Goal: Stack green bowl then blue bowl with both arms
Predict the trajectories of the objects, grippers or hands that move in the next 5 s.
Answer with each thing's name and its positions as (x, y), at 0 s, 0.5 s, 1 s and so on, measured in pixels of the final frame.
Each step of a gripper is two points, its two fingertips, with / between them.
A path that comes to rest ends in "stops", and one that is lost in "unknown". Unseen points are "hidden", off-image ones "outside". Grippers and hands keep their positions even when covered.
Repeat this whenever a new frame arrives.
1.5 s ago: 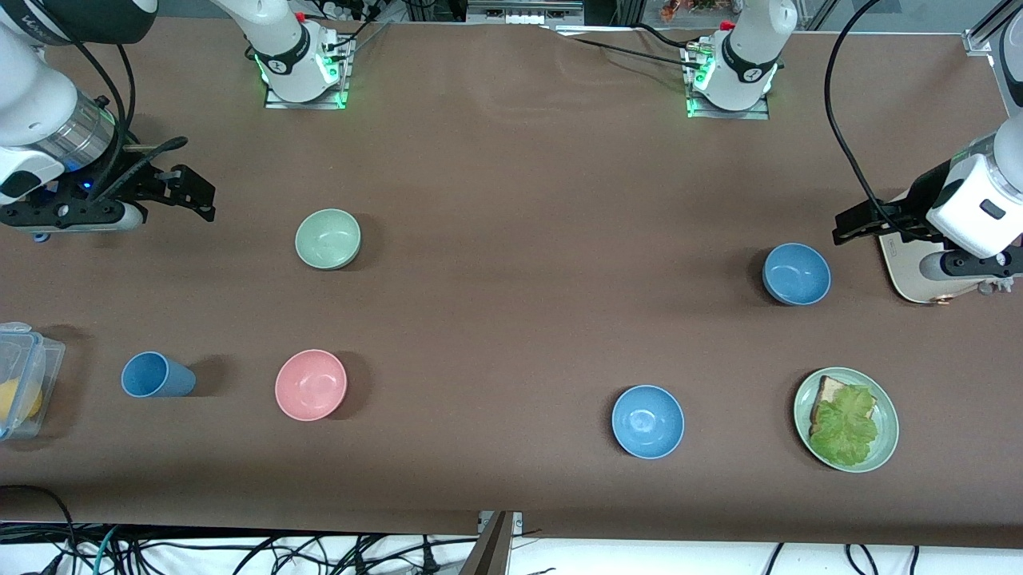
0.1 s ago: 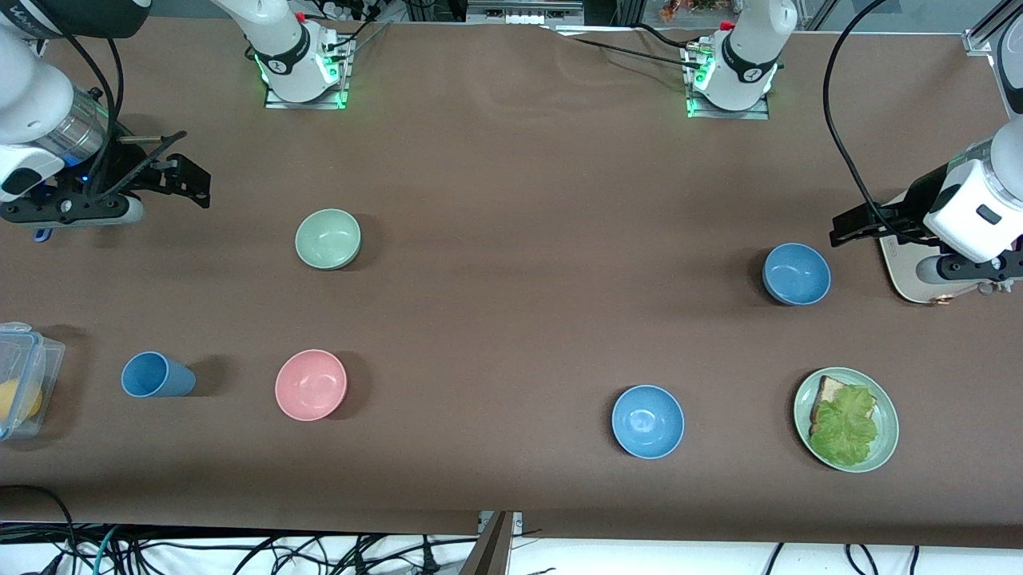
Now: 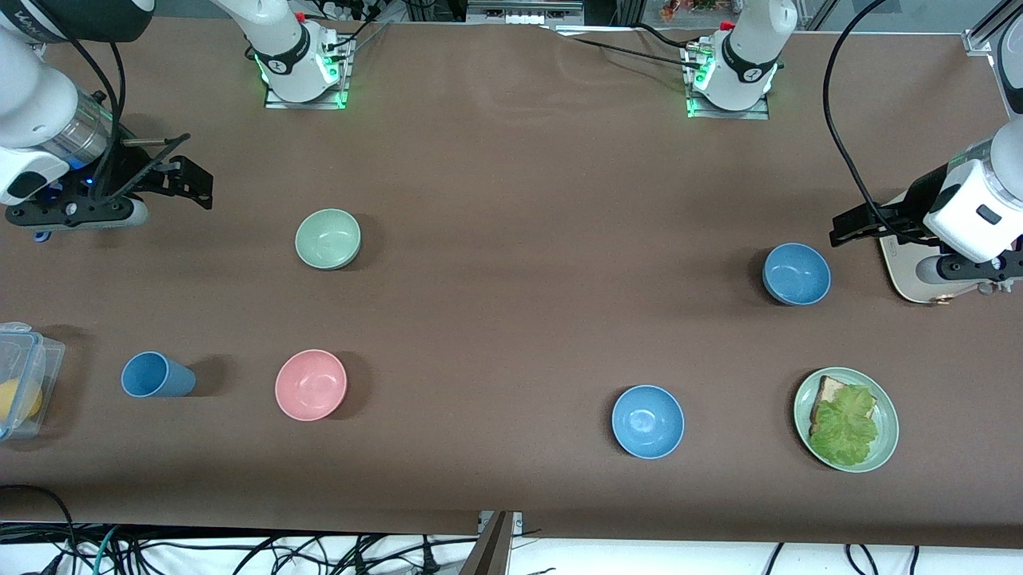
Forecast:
green bowl: (328, 240) (328, 240) (328, 240) (328, 240) (328, 240) (328, 240) (351, 245) (404, 258) (457, 271) (487, 277) (486, 276)
robot's left gripper: (833, 240)/(895, 237) (833, 240)/(895, 237) (833, 240)/(895, 237) (833, 240)/(895, 237) (833, 240)/(895, 237) (833, 240)/(895, 237) (833, 240)/(894, 237) (832, 239)/(893, 237) (832, 241)/(893, 238) (825, 247)/(884, 243) (843, 269)/(894, 270)
robot's right gripper: (145, 208)/(208, 203) (150, 210)/(212, 205) (150, 210)/(212, 205) (156, 211)/(218, 205) (203, 236)/(257, 230) (261, 244)/(304, 240) (287, 245)/(315, 242) (331, 254)/(332, 254) (450, 265)/(452, 265) (421, 279)/(448, 284) (257, 258)/(313, 260)

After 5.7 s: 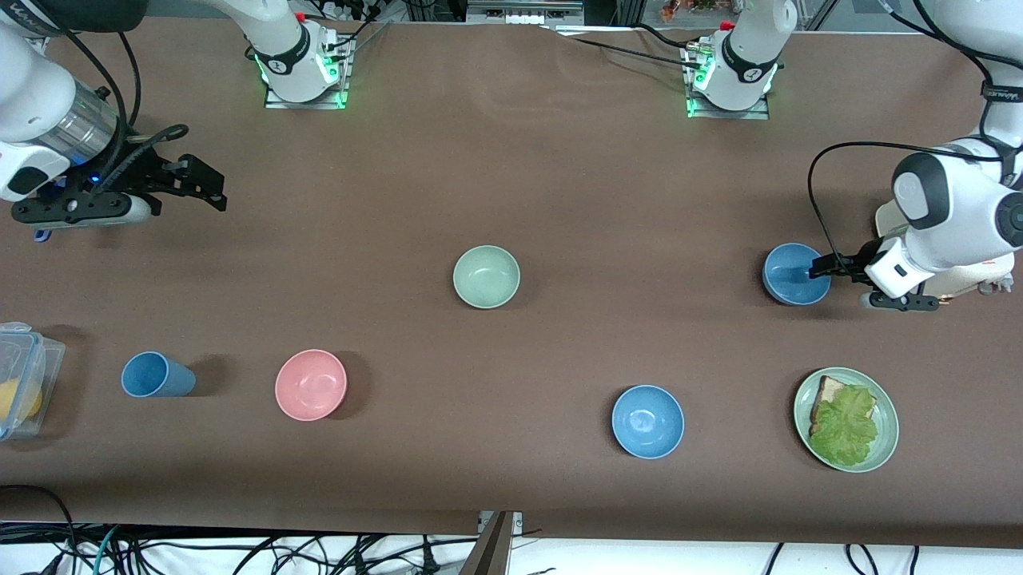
blue bowl: (796, 275) (796, 275) (796, 280) (727, 290) (605, 290) (514, 286) (495, 290) (482, 287) (479, 274) (483, 272) (488, 275)
robot's left gripper: (812, 275)/(851, 278) (803, 275)/(832, 277) (816, 281)/(818, 281) (777, 304)/(779, 304) (611, 289)/(613, 289) (540, 290)/(542, 290) (523, 288)/(525, 288) (511, 285)/(514, 285) (503, 268)/(506, 268) (510, 270)/(513, 270) (508, 278)/(535, 276)

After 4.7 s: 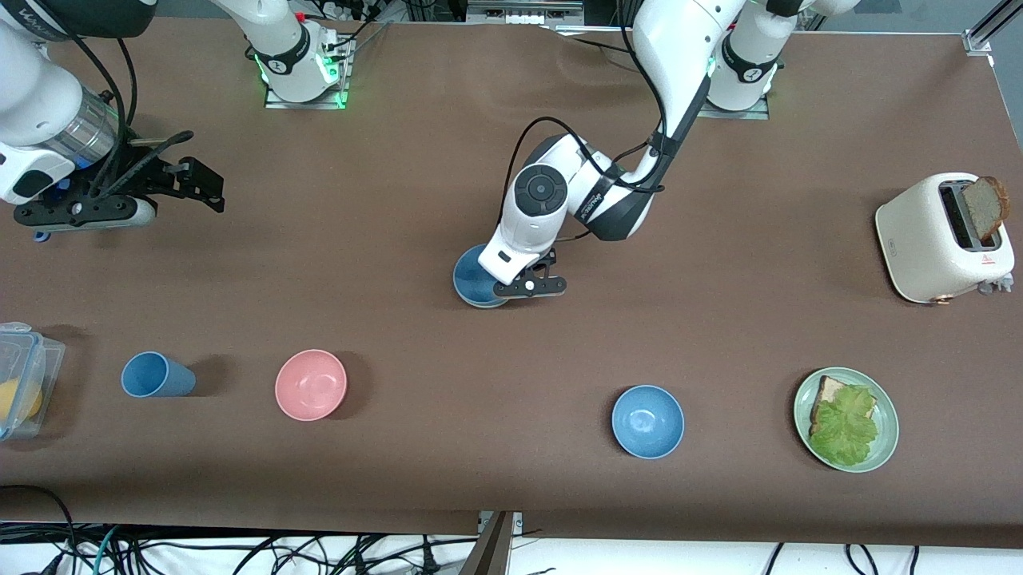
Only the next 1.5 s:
robot's left gripper: (508, 272)/(518, 271) (521, 281)/(563, 275) (647, 282)/(704, 278) (801, 255)/(862, 258)

